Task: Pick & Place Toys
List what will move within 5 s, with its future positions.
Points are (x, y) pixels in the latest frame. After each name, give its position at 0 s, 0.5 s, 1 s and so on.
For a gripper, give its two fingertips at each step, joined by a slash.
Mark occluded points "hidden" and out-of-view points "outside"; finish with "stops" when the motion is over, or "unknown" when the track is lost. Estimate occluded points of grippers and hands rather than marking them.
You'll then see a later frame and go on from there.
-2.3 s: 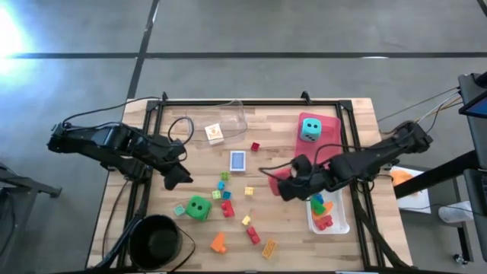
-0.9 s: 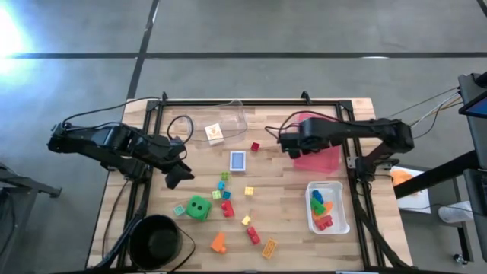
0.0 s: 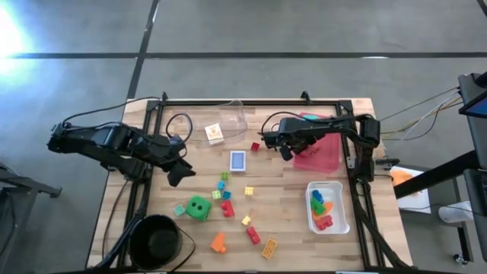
robot's left gripper: (192, 168)/(195, 174) (192, 168)/(195, 174) (192, 168)/(195, 174) (192, 168)/(195, 174) (192, 168)/(195, 174) (189, 169)/(192, 175) (180, 172)/(183, 179) stops
robot's right gripper: (305, 146)/(310, 143) (305, 147)/(309, 144) (301, 148)/(311, 142) (298, 150)/(313, 141) (294, 147)/(311, 139) (256, 163)/(268, 152) (245, 199)/(249, 181) (244, 204)/(248, 187) (246, 202)/(248, 185) (247, 202)/(249, 185) (248, 197)/(249, 187)

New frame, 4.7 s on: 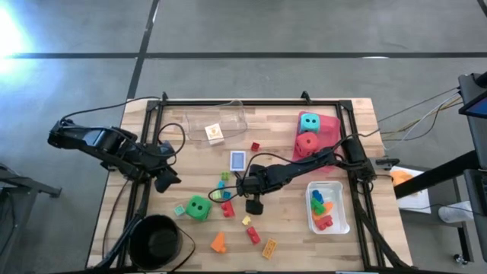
robot's right gripper: (247, 201)/(249, 184) (250, 196)/(251, 188) (250, 196)/(251, 189) (250, 195)/(251, 189) (268, 186)/(270, 180) (292, 186)/(297, 182) (311, 201)/(317, 199) (325, 203)/(332, 202) (325, 197)/(331, 197) stops

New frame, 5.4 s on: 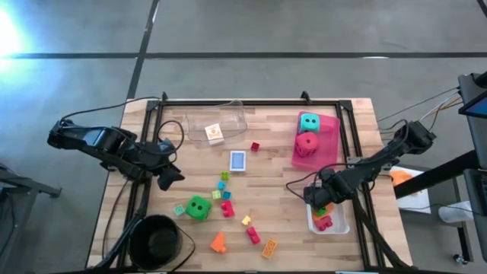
robot's left gripper: (181, 172)/(184, 178) (181, 172)/(184, 178) (181, 172)/(184, 179) (181, 173)/(184, 179) (208, 167)/(213, 172) (233, 158)/(240, 161) (235, 156)/(244, 156) (233, 150)/(244, 148) (231, 151)/(248, 151) (231, 162)/(248, 162) (229, 161)/(246, 161)
robot's right gripper: (320, 198)/(331, 197) (317, 199)/(334, 198) (317, 199)/(334, 197) (316, 200)/(333, 197) (315, 193)/(332, 190) (311, 182)/(328, 178) (314, 171)/(330, 166) (313, 171)/(328, 162) (312, 171)/(327, 162) stops

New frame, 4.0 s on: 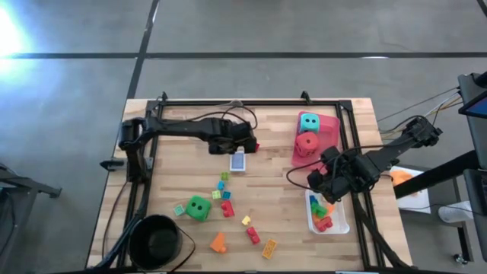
blue card deck: (237, 161) (237, 161) (237, 161) (237, 161) (238, 161) (238, 161) (236, 164) (234, 166) (233, 165) (231, 158) (219, 140)
robot's left gripper: (231, 151)/(248, 151) (231, 162)/(248, 162) (229, 161)/(246, 161) (231, 161)/(248, 161) (232, 162)/(248, 165) (230, 165)/(246, 168) (227, 167)/(239, 172) (225, 168)/(237, 173) (225, 165)/(238, 170) (227, 160)/(239, 165) (215, 142)/(229, 144)

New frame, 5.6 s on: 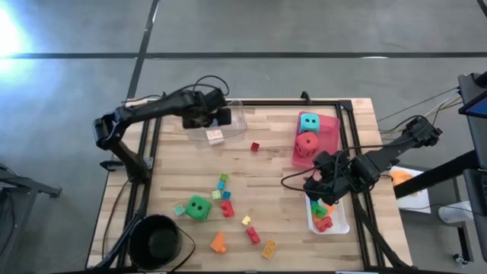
blue card deck: (212, 119) (213, 124) (213, 129) (212, 132) stops
robot's left gripper: (207, 124)/(220, 123) (207, 128)/(221, 127) (206, 134)/(219, 133) (206, 140)/(219, 139) (207, 140)/(220, 139) (208, 139)/(222, 138) (209, 138)/(223, 137) (207, 132)/(221, 132) (211, 139)/(224, 143) (205, 168)/(214, 179) (192, 191)/(195, 208)
robot's right gripper: (304, 179)/(317, 167) (304, 179)/(316, 168) (303, 179)/(315, 168) (303, 179)/(315, 168) (303, 180)/(315, 168) (303, 180)/(315, 168) (303, 180)/(315, 168) (303, 180)/(315, 168) (296, 189)/(306, 177) (279, 207)/(291, 198) (253, 221)/(268, 211)

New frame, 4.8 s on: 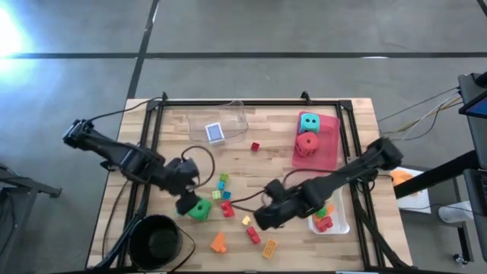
robot's left gripper: (196, 184)/(201, 199) (183, 195)/(183, 214) (181, 205)/(176, 226) (184, 205)/(175, 225) (179, 185)/(176, 203) stops
robot's right gripper: (260, 215)/(274, 206) (246, 230)/(261, 220) (246, 238)/(260, 227) (246, 241)/(260, 230) (247, 243)/(261, 232) (251, 240)/(259, 233) (254, 239)/(258, 235) (254, 238)/(258, 234) (265, 229)/(269, 225) (292, 210)/(297, 207) (315, 200)/(320, 199)

